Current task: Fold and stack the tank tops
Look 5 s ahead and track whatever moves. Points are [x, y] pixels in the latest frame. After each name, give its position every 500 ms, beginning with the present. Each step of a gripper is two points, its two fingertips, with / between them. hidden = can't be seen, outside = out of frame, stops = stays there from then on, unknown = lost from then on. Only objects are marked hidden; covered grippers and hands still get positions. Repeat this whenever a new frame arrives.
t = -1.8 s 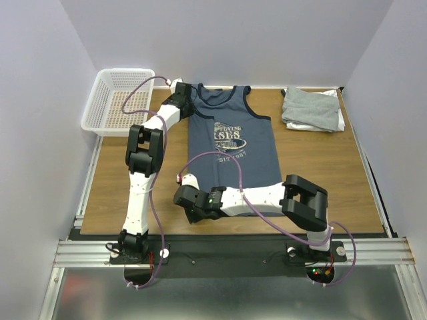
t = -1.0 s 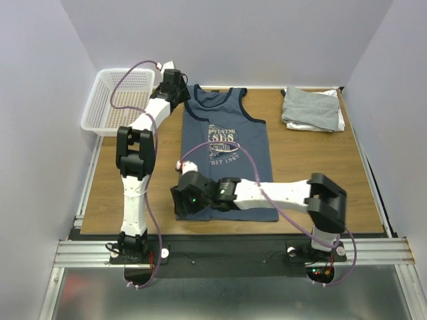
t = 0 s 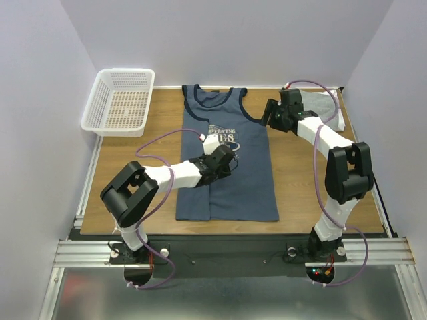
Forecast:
navy blue tank top: [226, 157] [229, 160] [229, 165] [226, 172] stops
robot's left gripper: [220, 171]/[227, 169] [231, 191]/[238, 190] [239, 206]/[246, 206] [230, 212]/[238, 212] [265, 215]/[276, 219] [269, 231]/[280, 236] [272, 239]/[280, 244] [272, 242]/[277, 245] [271, 239]/[271, 239] [264, 235]/[264, 235] [265, 234]/[265, 234]
robot's right gripper: [259, 123]/[271, 127] [259, 126]/[271, 130] [261, 127]/[273, 131] [263, 141]/[276, 144] [271, 131]/[284, 135] [280, 128]/[292, 134] [281, 129]/[293, 135] [280, 129]/[291, 135] [277, 130]/[289, 135] [273, 137]/[280, 140] [265, 137]/[272, 140]

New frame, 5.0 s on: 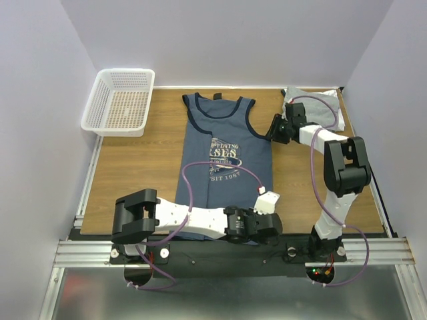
navy blue tank top: [225, 173] [225, 173] [225, 173] [230, 171] [229, 169] [225, 168] [221, 167] [219, 167] stops
robot's left gripper: [265, 234]/[265, 234] [264, 233]/[264, 233] [266, 233]/[266, 233] [272, 237]/[272, 237] [257, 233]/[257, 233] [239, 232]/[239, 232] [228, 232]/[228, 232] [219, 233]/[219, 233] [212, 234]/[212, 234] [212, 235]/[212, 235] [210, 227]/[219, 227]
robot's right gripper: [265, 137]/[272, 140] [266, 138]/[270, 140] [270, 139]/[270, 139] [280, 137]/[280, 137] [274, 136]/[274, 136] [257, 126]/[257, 126] [242, 127]/[242, 127] [233, 127]/[233, 127] [228, 126]/[228, 126] [224, 128]/[226, 128] [224, 122]/[233, 125]

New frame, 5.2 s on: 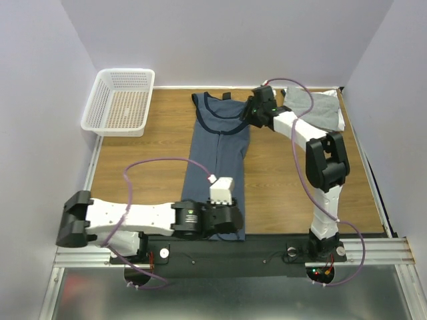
navy blue tank top: [218, 167] [216, 167] [217, 166] [217, 166] [221, 160] [223, 158] [223, 159] [223, 159] [225, 157] [228, 159] [229, 161]
robot's left gripper: [229, 220]/[239, 222] [242, 224]/[253, 229] [246, 231]/[248, 232] [246, 234]/[246, 234] [253, 235]/[253, 235] [254, 220]/[259, 222] [247, 214]/[256, 217] [248, 223]/[252, 224] [249, 225]/[249, 225] [252, 227]/[255, 229] [230, 201]/[241, 201]
robot's right gripper: [241, 119]/[249, 122] [245, 126]/[254, 128] [244, 128]/[252, 130] [247, 126]/[249, 127] [253, 121]/[254, 121] [251, 117]/[265, 120] [253, 118]/[260, 120] [254, 124]/[256, 124] [258, 122]/[258, 122] [255, 119]/[265, 122] [258, 138]/[272, 142]

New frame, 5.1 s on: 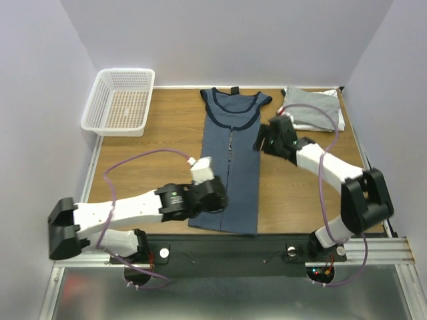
navy blue tank top: [229, 161] [229, 161] [229, 161] [229, 161] [229, 163] [231, 169] [232, 172] [231, 163] [231, 153] [231, 149] [231, 145]
robot's left gripper: [218, 201]/[229, 200] [187, 220]/[197, 214] [182, 221]/[190, 215] [184, 223]/[193, 216] [190, 220]/[190, 220] [203, 230]/[203, 230] [209, 239]/[209, 239] [209, 210]/[209, 210] [209, 183]/[209, 183] [210, 161]/[210, 161] [208, 149]/[208, 149]
robot's right gripper: [253, 148]/[267, 152] [255, 202]/[267, 206] [252, 226]/[264, 228] [248, 230]/[258, 233] [248, 231]/[250, 232] [257, 237]/[257, 237] [257, 240]/[257, 240] [251, 214]/[251, 214] [251, 189]/[251, 189] [247, 163]/[247, 163] [247, 147]/[247, 147]

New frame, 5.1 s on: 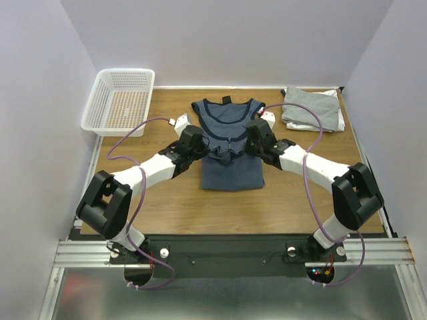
navy blue tank top: [231, 144] [231, 141] [231, 141] [231, 141] [231, 141] [231, 141] [231, 141] [231, 141] [231, 141] [231, 141] [237, 162]
robot's left gripper: [207, 147]/[207, 147] [207, 140]/[207, 140] [199, 134]/[208, 129] [210, 133]/[210, 133] [213, 134]/[213, 134] [204, 130]/[204, 130] [194, 169]/[205, 162] [198, 187]/[208, 181] [203, 184]/[209, 180] [207, 181]/[207, 181] [208, 199]/[208, 199]
robot's right gripper: [247, 146]/[247, 146] [245, 138]/[245, 138] [242, 129]/[255, 133] [239, 138]/[245, 140] [251, 133]/[257, 135] [253, 131]/[260, 134] [262, 164]/[274, 169] [258, 180]/[270, 185] [257, 179]/[266, 183] [259, 178]/[259, 178] [259, 204]/[259, 204]

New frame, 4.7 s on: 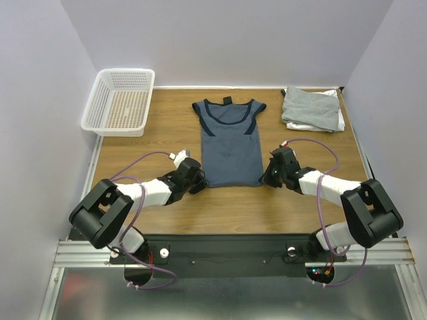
navy blue tank top: [231, 143] [241, 171] [238, 187] [238, 187] [238, 187] [238, 187] [238, 187] [238, 187] [239, 185] stops
robot's left gripper: [208, 183]/[208, 183] [209, 210]/[209, 210] [197, 224]/[197, 224] [205, 184]/[212, 182] [254, 149]/[255, 149] [270, 149]/[271, 149] [272, 151]/[273, 151] [273, 150]/[273, 150] [273, 150]/[273, 150] [274, 150]/[275, 150] [270, 146]/[272, 147]
robot's right gripper: [259, 180]/[259, 180] [257, 219]/[257, 219] [260, 235]/[267, 237] [268, 171]/[280, 176] [287, 154]/[294, 159] [290, 145]/[297, 151] [287, 148]/[294, 154] [287, 151]/[287, 151] [283, 137]/[283, 137] [276, 137]/[276, 137] [277, 138]/[277, 138]

